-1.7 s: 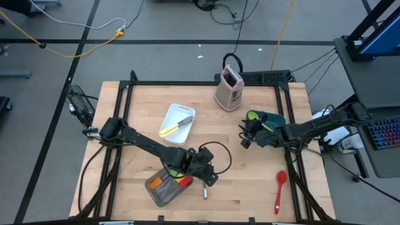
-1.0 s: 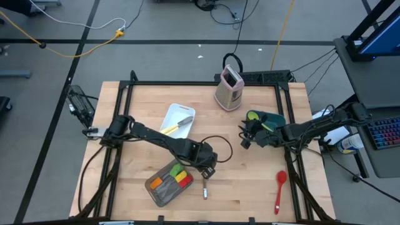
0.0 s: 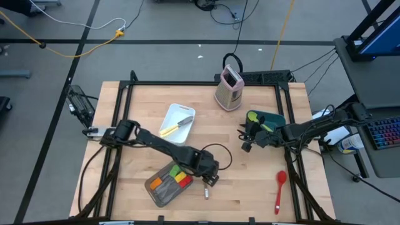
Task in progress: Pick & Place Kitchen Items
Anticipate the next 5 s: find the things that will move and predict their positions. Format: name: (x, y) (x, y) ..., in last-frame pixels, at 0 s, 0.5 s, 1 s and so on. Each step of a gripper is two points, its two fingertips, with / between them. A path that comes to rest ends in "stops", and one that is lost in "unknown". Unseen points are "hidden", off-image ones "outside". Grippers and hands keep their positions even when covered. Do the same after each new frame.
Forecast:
brown wooden spoon: (204, 174) (204, 172) (205, 163) (206, 156) (210, 152) (213, 146) (220, 142) (233, 137) (235, 138) stops
robot's left gripper: (201, 171)/(208, 176) (201, 169)/(206, 173) (203, 160)/(204, 161) (207, 153)/(208, 154) (210, 150)/(210, 151) (212, 145)/(213, 145) (219, 142)/(219, 142) (241, 139)/(241, 140) (241, 137)/(241, 138) stops
robot's right gripper: (237, 129)/(239, 125) (237, 129)/(239, 125) (237, 129)/(239, 125) (237, 129)/(239, 125) (236, 134)/(238, 130) (238, 143)/(239, 138) (241, 153)/(241, 148) (242, 148)/(242, 143) (242, 151)/(241, 146) (238, 147)/(238, 142) (235, 144)/(235, 139)

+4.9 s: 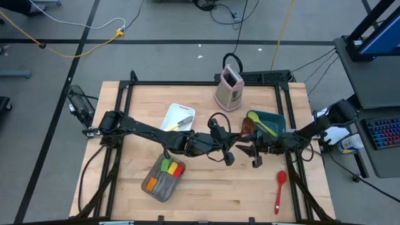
brown wooden spoon: (237, 137) (237, 137) (237, 135) (237, 137) (239, 136) (248, 128) (252, 124) (257, 120) (255, 118) (256, 122) (261, 128)
robot's left gripper: (241, 135)/(241, 136) (240, 134)/(240, 135) (239, 133)/(240, 134) (239, 135)/(240, 136) (235, 137)/(237, 141) (232, 137)/(234, 142) (231, 138)/(234, 142) (231, 138)/(234, 142) (229, 141)/(231, 145) (212, 133)/(214, 138) (212, 125)/(214, 129)
robot's right gripper: (236, 145)/(236, 140) (231, 146)/(231, 141) (231, 144)/(230, 140) (230, 143)/(230, 142) (232, 139)/(232, 138) (239, 131)/(240, 129) (245, 130)/(245, 129) (248, 127)/(249, 126) (245, 130)/(245, 129) (262, 128)/(262, 126) (275, 141)/(275, 141)

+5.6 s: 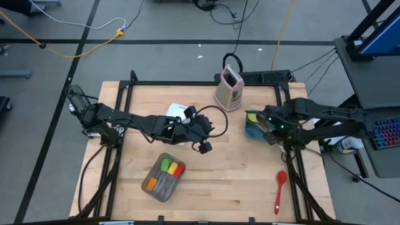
robot's left gripper: (212, 122)/(214, 127) (209, 127)/(211, 131) (209, 127)/(211, 131) (209, 127)/(210, 131) (209, 127)/(210, 131) (209, 127)/(210, 131) (209, 127)/(210, 131) (207, 127)/(209, 132) (205, 131)/(207, 135) (204, 138)/(205, 143) (203, 140)/(205, 144)
robot's right gripper: (277, 141)/(278, 141) (271, 143)/(272, 142) (270, 137)/(270, 137) (275, 134)/(275, 134) (279, 129)/(281, 127) (278, 130)/(282, 126) (285, 129)/(290, 125) (266, 134)/(270, 132) (251, 127)/(254, 124) (251, 156)/(253, 153) (266, 181)/(271, 180)

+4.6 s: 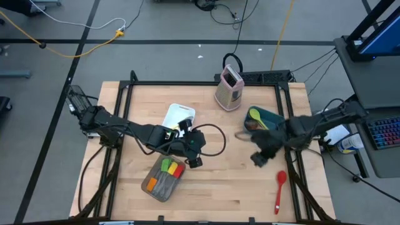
red plastic spoon: (279, 191) (279, 191) (279, 191) (279, 191) (279, 191) (279, 191) (279, 191) (279, 191) (279, 191) (277, 190) (270, 190)
robot's right gripper: (255, 164)/(257, 162) (269, 184)/(273, 183) (275, 191)/(280, 190) (280, 199)/(286, 198) (263, 199)/(269, 197) (266, 202)/(271, 201) (268, 210)/(273, 209) (276, 205)/(281, 203) (277, 210)/(282, 208) (276, 205)/(281, 203) (269, 197)/(272, 196)

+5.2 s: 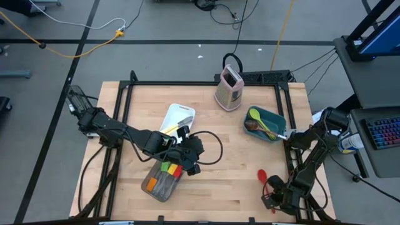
red plastic spoon: (267, 190) (254, 183) (243, 175) (240, 170) (242, 162) (250, 146) (257, 133) (263, 129) (263, 129) (261, 130) (259, 132)
robot's right gripper: (268, 193)/(270, 192) (258, 185)/(259, 184) (250, 176)/(251, 174) (246, 175)/(247, 174) (248, 171)/(249, 170) (251, 154)/(252, 153) (267, 144)/(268, 144) (266, 139)/(267, 139) (266, 133)/(267, 133) (261, 138)/(263, 138) (259, 134)/(262, 134)

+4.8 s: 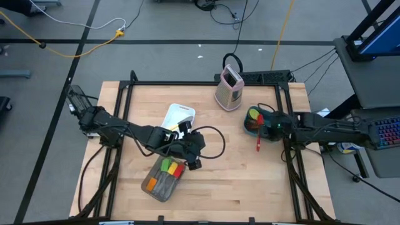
robot's left gripper: (204, 140)/(205, 145) (204, 140)/(205, 145) (204, 141)/(205, 145) (208, 144)/(209, 149) stops
robot's right gripper: (259, 136)/(262, 137) (249, 133)/(251, 132) (248, 141)/(248, 141) (242, 155)/(242, 155) (239, 164)/(239, 164) (233, 167)/(233, 167) (234, 163)/(234, 163) (240, 156)/(240, 156) (245, 150)/(245, 150) (245, 147)/(245, 147) (255, 139)/(255, 139)

